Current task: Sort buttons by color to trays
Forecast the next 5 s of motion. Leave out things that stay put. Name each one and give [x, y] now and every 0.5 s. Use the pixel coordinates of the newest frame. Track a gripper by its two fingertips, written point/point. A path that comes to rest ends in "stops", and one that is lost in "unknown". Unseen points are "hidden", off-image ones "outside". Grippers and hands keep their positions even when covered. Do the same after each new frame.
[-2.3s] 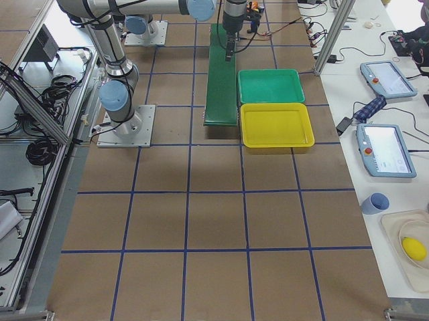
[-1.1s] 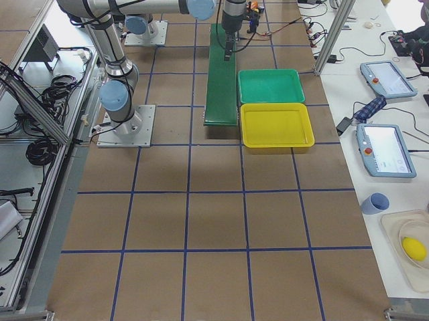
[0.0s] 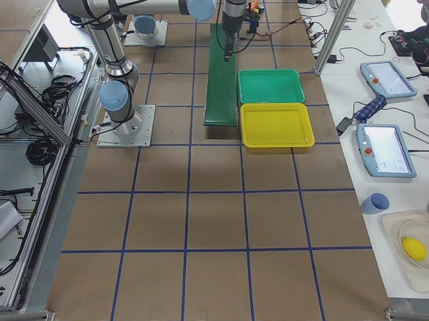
robot's left gripper: outside [243, 1]/[235, 6] [239, 12]/[229, 14] [236, 14]/[225, 16] [236, 17]/[226, 19] [235, 18]/[228, 20] [230, 14]/[224, 14] [228, 18]/[221, 18] [224, 26]/[217, 27] [226, 26]/[215, 27] [231, 10]/[219, 12]

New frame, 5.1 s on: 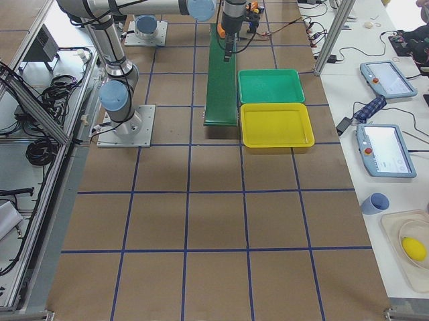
plain orange cylinder: [221, 31] [221, 32] [222, 34] [222, 36] [222, 38] [222, 39] [222, 41] [222, 43] [222, 45] stops
robot's left gripper: [233, 6]/[221, 9] outside outside/[240, 2] outside/[239, 5] [238, 2]/[239, 7] [239, 3]/[239, 5] outside/[235, 0] [225, 8]/[226, 10] [220, 19]/[220, 21] [219, 24]/[219, 26] [221, 17]/[221, 23]

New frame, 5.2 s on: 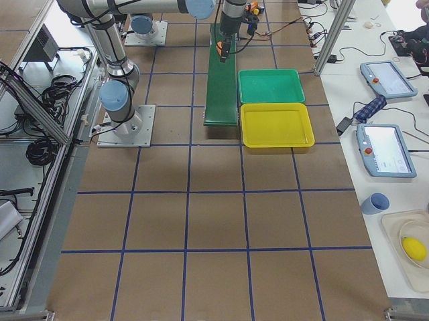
plain orange cylinder: [222, 49] [222, 51] [222, 54] [222, 56] [222, 59] [221, 61] [221, 63] [221, 65] [221, 67] [221, 69] [221, 71]
yellow push button: hidden hidden hidden hidden hidden [222, 35] [222, 36] [222, 38] [222, 40] [222, 42] [222, 44]
robot's left gripper: [224, 11]/[224, 17] outside/[240, 3] outside/[253, 2] [248, 2]/[251, 8] [247, 6]/[251, 12] [247, 9]/[250, 13] [248, 7]/[249, 11] [243, 5]/[245, 9] [227, 17]/[229, 21] [224, 20]/[228, 24] [219, 26]/[225, 30]

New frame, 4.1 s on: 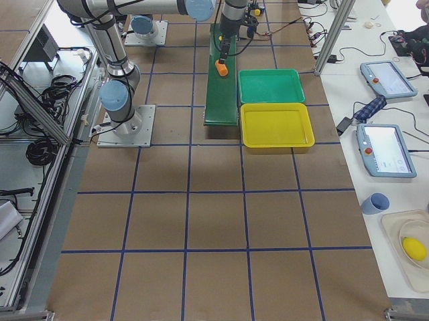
plain orange cylinder: [221, 68] [221, 70] [221, 72] [221, 74] [221, 77] [221, 80] [221, 82] [222, 83] [222, 86] [222, 88] [222, 91]
yellow push button: [222, 41] [222, 43] [222, 45] [222, 47] [222, 49] [222, 52] [222, 55] [222, 59] [222, 62] [222, 64] [221, 65]
orange cylinder with white print: hidden hidden [222, 31] [222, 32] [223, 34] [223, 35] [224, 37] [224, 38] [224, 40] [224, 42] [223, 44]
robot's left gripper: [225, 19]/[227, 22] [223, 21]/[228, 25] [218, 28]/[224, 31] [217, 30]/[225, 34] [222, 12]/[230, 18] [226, 2]/[231, 8] [233, 5]/[231, 11] [236, 7]/[231, 12] [236, 11]/[231, 14] [236, 10]/[232, 12] [232, 17]/[227, 18]

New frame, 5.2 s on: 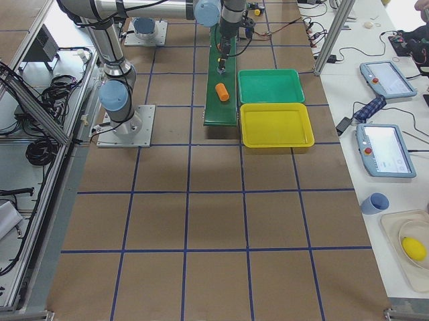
plain orange cylinder: [222, 92] [222, 94] [222, 96] [223, 99] [223, 102] [223, 105] [223, 107] [223, 109] [223, 113] [223, 116] [225, 128]
yellow push button: [221, 66] [221, 68] [221, 72] [221, 74] [221, 77] [221, 79] [221, 81] [221, 82] [221, 84] [221, 87] [231, 92]
orange cylinder with white print: [223, 45] [223, 47] hidden hidden hidden hidden hidden hidden hidden [221, 68] [220, 69]
yellow push button: [257, 11] [257, 11] [257, 11] [257, 11] [257, 11] [257, 11] [257, 11] [257, 11] [255, 10] [253, 8] [244, 12]
robot's left gripper: [231, 18]/[225, 19] [226, 24]/[220, 24] [230, 22]/[219, 24] [245, 4]/[231, 7] outside/[248, 1] [264, 5]/[252, 7] [262, 10]/[250, 11] [262, 12]/[251, 13] [259, 14]/[254, 15] [255, 11]/[249, 11] [241, 15]/[235, 14]
robot's right gripper: [221, 50]/[222, 63] [222, 52]/[223, 65] [219, 56]/[220, 69] [216, 67]/[218, 80] [218, 70]/[220, 82] [220, 69]/[221, 82] [220, 70]/[221, 83] [222, 73]/[223, 86] [222, 75]/[223, 88] [220, 80]/[221, 89] [226, 83]/[227, 88]

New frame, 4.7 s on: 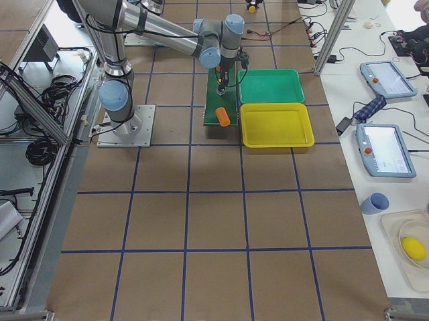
plain orange cylinder: [223, 117] [226, 134] [229, 150] stops
yellow push button: [221, 88] [235, 95] [249, 101] [254, 106] [259, 112] [264, 116] stops
orange cylinder with white print: [221, 68] [220, 69] [220, 71] [220, 73] [220, 75] [221, 77] [220, 79] [220, 81] [220, 83] [220, 85] [220, 87]
yellow push button: [252, 7] [240, 15] [229, 22] [227, 25] [225, 29] [223, 33] hidden hidden hidden hidden hidden
robot's left gripper: [252, 11]/[246, 11] [237, 17]/[231, 17] [229, 24]/[223, 24] [226, 28]/[218, 28] [238, 15]/[225, 17] [249, 0]/[236, 1] outside outside outside/[243, 1] [252, 2]/[248, 8] [251, 4]/[248, 10]
robot's right gripper: [221, 82]/[222, 88] [230, 82]/[232, 87] [249, 96]/[251, 102] [265, 107]/[268, 113] [261, 103]/[268, 116] [248, 96]/[254, 110] [228, 91]/[231, 105] [219, 88]/[222, 102] [215, 87]/[225, 100] [212, 86]/[226, 96] [213, 88]/[230, 94]

